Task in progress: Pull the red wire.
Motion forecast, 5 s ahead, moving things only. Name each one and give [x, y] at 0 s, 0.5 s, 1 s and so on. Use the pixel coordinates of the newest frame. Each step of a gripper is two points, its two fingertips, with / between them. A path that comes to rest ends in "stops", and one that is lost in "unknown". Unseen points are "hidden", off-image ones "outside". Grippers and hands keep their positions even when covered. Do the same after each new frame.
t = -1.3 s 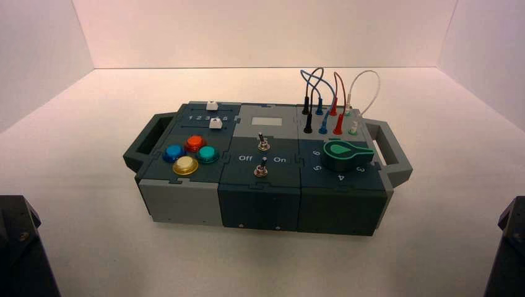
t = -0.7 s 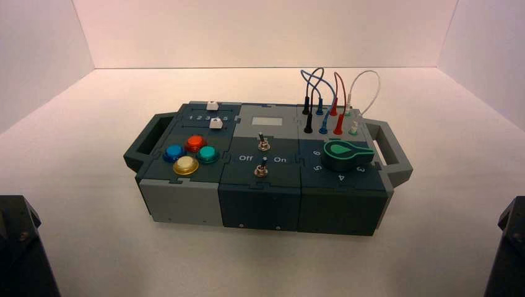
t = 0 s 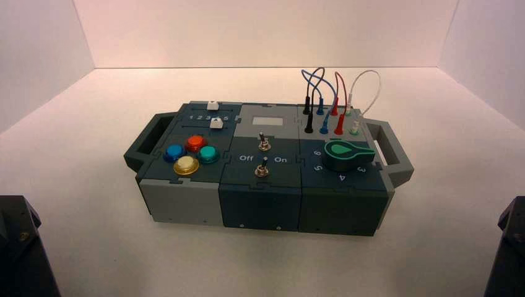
robot's left gripper: outside [145, 2]/[145, 2] [196, 23]/[196, 23] [242, 69]/[242, 69] [245, 67]/[245, 67] [243, 63]/[244, 63] [242, 65]/[242, 65] [242, 57]/[242, 57] [241, 59]/[241, 59] [241, 62]/[241, 62] [241, 68]/[242, 68]
robot's right gripper: outside outside [419, 27]/[419, 27] [395, 71]/[395, 71] [352, 90]/[394, 93] [336, 98]/[378, 101] [328, 113]/[367, 114] [321, 112]/[357, 113] [321, 121]/[353, 120] [332, 121]/[342, 120] [333, 95]/[341, 95]

